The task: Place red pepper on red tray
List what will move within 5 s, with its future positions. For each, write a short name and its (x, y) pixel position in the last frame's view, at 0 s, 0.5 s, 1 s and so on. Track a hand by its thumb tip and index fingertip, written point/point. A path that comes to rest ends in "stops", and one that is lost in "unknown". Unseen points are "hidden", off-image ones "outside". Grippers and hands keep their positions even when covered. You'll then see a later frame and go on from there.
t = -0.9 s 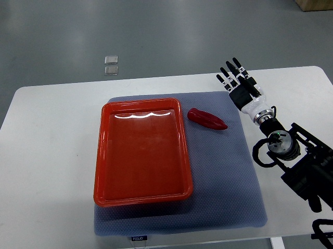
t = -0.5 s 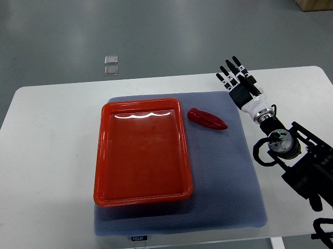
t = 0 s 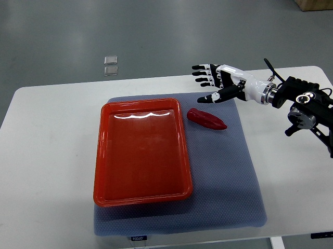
red pepper: (207, 119) (207, 119) (207, 119) (207, 122) (209, 126) (209, 127) (211, 124) (206, 116) (177, 103) (146, 110) (151, 125)
black and white robot hand: (198, 101)/(193, 67) (203, 114)/(195, 84) (201, 126)/(192, 98) (198, 130)/(190, 109) (199, 129)/(191, 117) (199, 128)/(193, 120) (200, 125)/(193, 118) (196, 118)/(189, 111) (167, 108)/(159, 101) (139, 116)/(129, 110) (142, 130)/(134, 124)

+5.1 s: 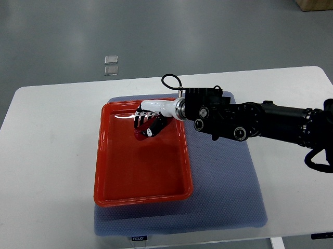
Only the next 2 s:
red pepper: (151, 128) (157, 129) stops
black and white robot hand: (143, 133)/(135, 127) (149, 136)/(143, 130) (145, 134)/(131, 105) (177, 94)/(174, 77) (210, 54)/(216, 48)

